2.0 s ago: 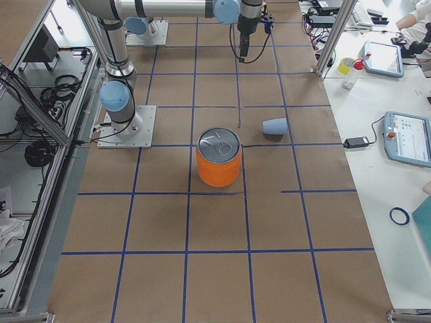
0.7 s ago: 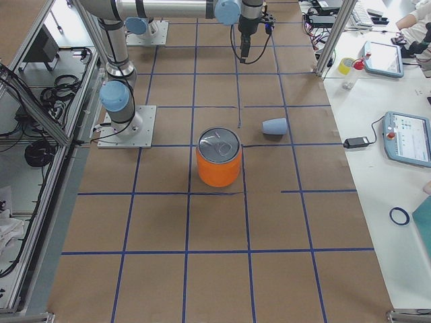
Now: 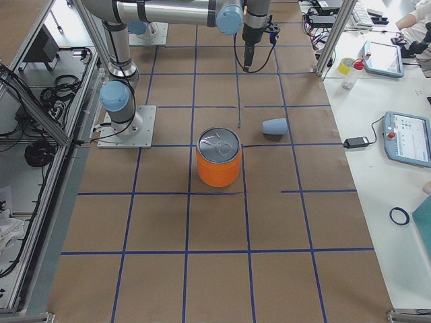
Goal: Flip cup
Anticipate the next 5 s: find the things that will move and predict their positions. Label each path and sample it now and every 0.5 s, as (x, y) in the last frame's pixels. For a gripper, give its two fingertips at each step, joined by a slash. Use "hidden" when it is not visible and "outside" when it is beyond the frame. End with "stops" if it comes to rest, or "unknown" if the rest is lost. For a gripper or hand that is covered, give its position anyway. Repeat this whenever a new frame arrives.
light blue cup: (275, 127) (275, 127) (275, 127) (275, 127) (275, 127) (274, 116) (273, 95) (271, 77) (263, 64) (256, 59) (252, 59)
robot's right gripper: (246, 57)/(245, 70) (267, 78)/(271, 92) (280, 102)/(286, 115) (278, 117)/(282, 130) (277, 122)/(280, 136) (282, 122)/(284, 134) (282, 96)/(289, 106) (270, 70)/(280, 76) (259, 60)/(272, 60) (249, 59)/(262, 56) (245, 59)/(257, 55)

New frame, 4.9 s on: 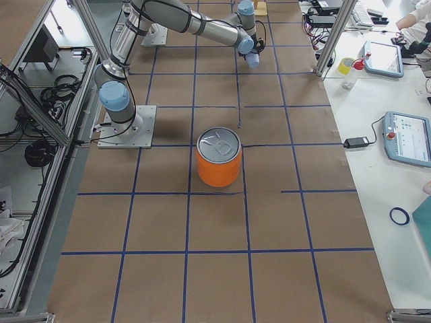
light blue cup: (253, 59) (249, 60) (246, 60) (245, 60) (247, 58) (246, 58) (245, 59) (244, 59) (245, 59) (247, 58) (251, 55)
robot's left gripper: outside outside outside outside outside outside (243, 18)/(245, 17) (248, 35)/(250, 31) (247, 49)/(249, 42) (247, 54)/(249, 49) (252, 49)/(252, 48)
robot's right gripper: (246, 59)/(258, 56) (242, 58)/(254, 54) (240, 60)/(252, 57) (237, 60)/(251, 57) (239, 53)/(254, 49) (246, 48)/(262, 47) (255, 58)/(269, 66) (249, 58)/(257, 70) (239, 52)/(242, 64) (242, 54)/(244, 66) (242, 55)/(243, 67)

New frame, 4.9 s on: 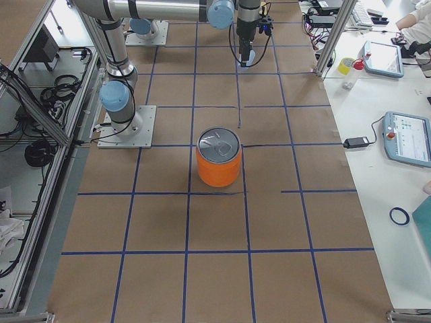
light blue cup: (249, 57) (260, 44) (267, 34) (262, 30) (258, 27) stops
robot's left gripper: (251, 50)/(251, 49) (263, 37)/(263, 36) (272, 24)/(272, 25) (265, 20)/(265, 20) (261, 22)/(261, 23) (262, 19)/(259, 24) (259, 5)/(253, 15) outside outside outside outside
robot's right gripper: (242, 55)/(243, 67) (242, 55)/(243, 67) (241, 54)/(242, 67) (240, 51)/(242, 64) (239, 52)/(241, 64) (238, 45)/(239, 58) stops

